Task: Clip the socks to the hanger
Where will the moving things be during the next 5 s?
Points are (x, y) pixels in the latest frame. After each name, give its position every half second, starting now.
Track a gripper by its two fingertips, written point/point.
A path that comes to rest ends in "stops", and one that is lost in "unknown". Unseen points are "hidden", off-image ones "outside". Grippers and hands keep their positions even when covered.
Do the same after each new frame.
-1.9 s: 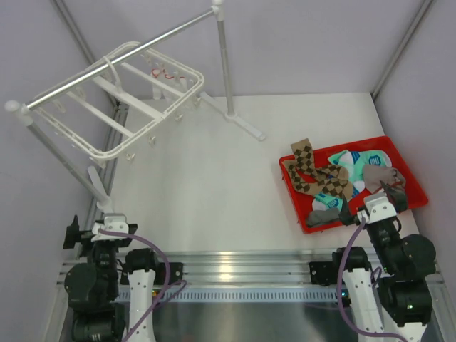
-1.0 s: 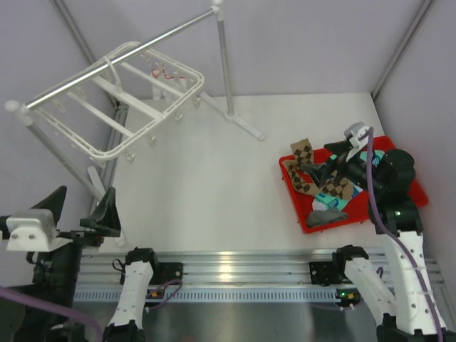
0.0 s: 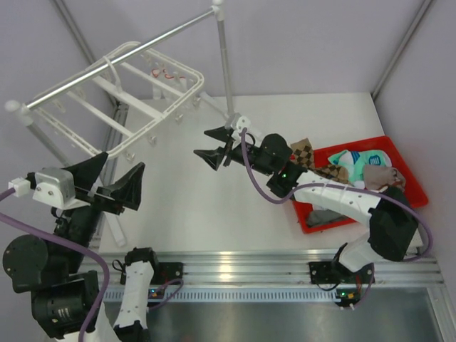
white sock with red trim: (159, 84) (159, 84) (159, 84) (161, 87) (172, 93) (186, 100) (186, 101) (181, 96) (177, 93) (178, 92) (180, 97)
white sock with red trim: (175, 90) (175, 90) (175, 90) (176, 93) (183, 102) (191, 114) (192, 115) (188, 106) (185, 101) (185, 101) (187, 108)
robot's left gripper: (106, 151)/(140, 160) (116, 132)/(147, 142) (118, 127)/(148, 138) (120, 126)/(148, 137) (119, 123)/(144, 131) (112, 125)/(135, 126) (114, 131)/(135, 129) (113, 132)/(134, 129) (111, 131)/(132, 128) stops
robot's right gripper: (195, 149)/(205, 132) (194, 118)/(205, 104) (188, 110)/(194, 101) (189, 111)/(191, 108) (184, 129)/(186, 126) (211, 130)/(216, 117) (200, 138)/(202, 121) (193, 129)/(196, 114) (194, 122)/(197, 106) (192, 122)/(193, 108) (190, 119)/(191, 116)

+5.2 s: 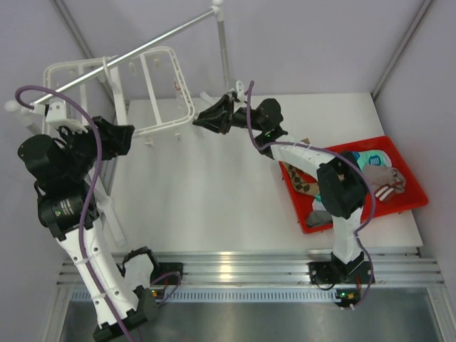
white clip hanger: (118, 97) (132, 94) (143, 86) (145, 84) (146, 84) (146, 84) (142, 81) (144, 81) (144, 81) (143, 80) (148, 77)
white sock with red trim: (181, 100) (188, 93) (204, 91) (211, 106) (210, 120) (205, 130) (205, 136) (205, 137) (207, 131) (211, 129) (209, 126)
white sock with red trim: (187, 112) (197, 105) (211, 102) (211, 119) (201, 130) (195, 138) (192, 140) (190, 141) (196, 138) (200, 136) (197, 134)
robot's left gripper: (108, 128)/(131, 125) (102, 136)/(126, 129) (108, 138)/(130, 132) (120, 130)/(141, 130) (142, 153)/(159, 155) (139, 145)/(154, 144) (156, 136)/(172, 136) (155, 143)/(171, 146) (158, 142)/(173, 143) (161, 136)/(175, 136) (162, 134)/(176, 134)
robot's right gripper: (193, 120)/(194, 117) (208, 114)/(208, 112) (222, 110)/(223, 107) (206, 132)/(206, 128) (190, 145)/(189, 141) (183, 144)/(183, 141) (180, 141)/(180, 138) (180, 141)/(180, 137) (177, 143)/(177, 139) (172, 141)/(172, 137) (173, 139)/(173, 135)

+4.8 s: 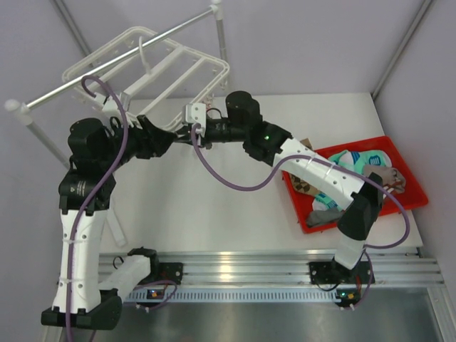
white clip hanger: (148, 78) (148, 74) (151, 70) (161, 68) (167, 70) stops
brown argyle sock: (314, 162) (314, 162) (314, 162) (314, 162) (314, 162) (314, 162) (313, 162) (286, 166) (258, 171) (229, 175) (217, 166)
robot's left gripper: (161, 134)/(175, 134) (166, 133)/(178, 132) (171, 131)/(171, 131) (173, 127)/(173, 127) (174, 129)/(174, 129) (174, 129)/(174, 129) (174, 129)/(174, 129) (174, 129)/(174, 129) stops
robot's right gripper: (173, 139)/(173, 135) (175, 139)/(175, 135) (177, 140)/(177, 133) (210, 156)/(215, 128) (294, 160)/(304, 143) (303, 157)/(314, 149) (305, 147)/(306, 147) (323, 113)/(323, 113) (279, 117)/(279, 116) (223, 152)/(224, 151) (215, 139)/(215, 138)

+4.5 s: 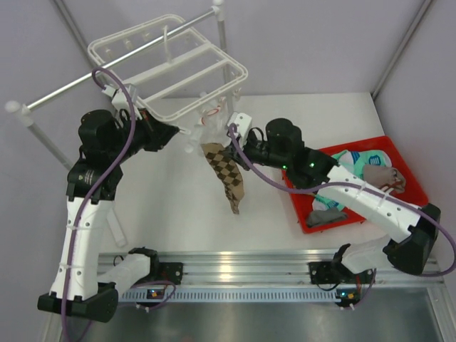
brown argyle sock: (226, 174) (217, 165) (207, 156) (206, 153) (205, 153) (204, 155) (203, 155) (201, 155) (201, 149) (214, 141) (213, 146)
white sock with red trim: (216, 125) (218, 124) (221, 123) (221, 124) (220, 123) (220, 126) (219, 126) (218, 125) (225, 125) (224, 122) (234, 120)
white sock with red trim: (199, 132) (203, 130) (206, 128) (207, 129) (206, 128) (206, 130) (205, 130) (205, 130) (209, 128) (205, 127) (218, 124)
robot's left gripper: (176, 128)/(176, 128) (177, 127)/(177, 127) (179, 126)/(179, 126) (180, 125)/(180, 125) (181, 123)/(181, 123) (182, 128)/(182, 128) (182, 128)/(182, 128) (182, 128)/(182, 128) (176, 131)/(190, 130) (159, 134)/(175, 136) (158, 136)/(170, 138)
robot's right gripper: (222, 151)/(222, 150) (214, 139)/(215, 138) (208, 137)/(209, 136) (208, 138)/(208, 137) (200, 137)/(201, 137) (199, 136)/(200, 136) (198, 138)/(199, 137) (195, 135)/(196, 135) (196, 133)/(197, 132) (212, 119)/(213, 119) (212, 124)/(218, 119)

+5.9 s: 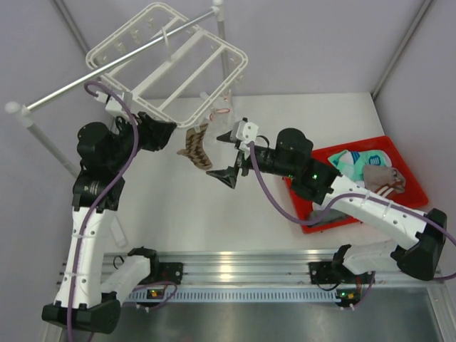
white clip hanger: (168, 66) (168, 66) (167, 66) (167, 67) (167, 67) (167, 67) (167, 67) (165, 71) (161, 74) (157, 75) (162, 75)
brown argyle sock: (197, 148) (198, 148) (201, 148) (207, 148) (209, 149) (209, 150) (217, 150) (208, 156) (214, 158) (205, 155) (215, 158)
white sock with red trim: (223, 122) (223, 121) (223, 120) (227, 118) (227, 118) (226, 117) stops
white sock with red trim: (211, 129) (212, 128) (213, 127) (216, 126) stops
robot's left gripper: (165, 122)/(174, 123) (163, 126)/(171, 127) (165, 126)/(174, 127) (166, 130)/(175, 131) (155, 136)/(168, 138) (163, 130)/(176, 132) (172, 127)/(175, 127) (180, 132)/(183, 133) (182, 134)/(185, 136) (169, 138)/(184, 143) (169, 133)/(185, 136)
robot's right gripper: (206, 170)/(217, 138) (184, 177)/(190, 150) (174, 153)/(183, 141) (173, 144)/(185, 131) (171, 142)/(183, 129) (171, 146)/(182, 133) (178, 143)/(187, 130) (176, 148)/(181, 136) (178, 142)/(179, 140) stops

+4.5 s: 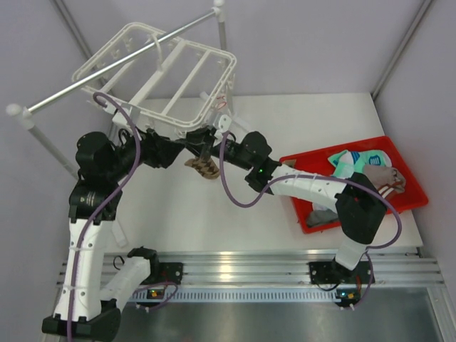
brown argyle sock: (204, 155) (215, 158) (209, 157) (212, 157) (210, 155) (209, 157) (209, 155) (211, 155) (209, 154) (213, 155) (207, 153)
robot's left gripper: (169, 138)/(184, 143) (169, 133)/(185, 136) (171, 129)/(183, 131) (172, 130)/(182, 132) (174, 131)/(180, 132) (175, 131)/(181, 132) (174, 133)/(180, 134) (173, 134)/(177, 134) (178, 134)/(181, 134) (181, 134)/(184, 133) (182, 134)/(185, 133)
robot's right gripper: (177, 138)/(178, 135) (176, 140)/(178, 137) (175, 138)/(176, 135) (175, 138)/(177, 135) (176, 140)/(179, 135) (176, 138)/(178, 135) (176, 137)/(177, 135) (174, 148)/(180, 134) (182, 152)/(192, 125) (208, 154)/(214, 125) (279, 151)/(290, 130)

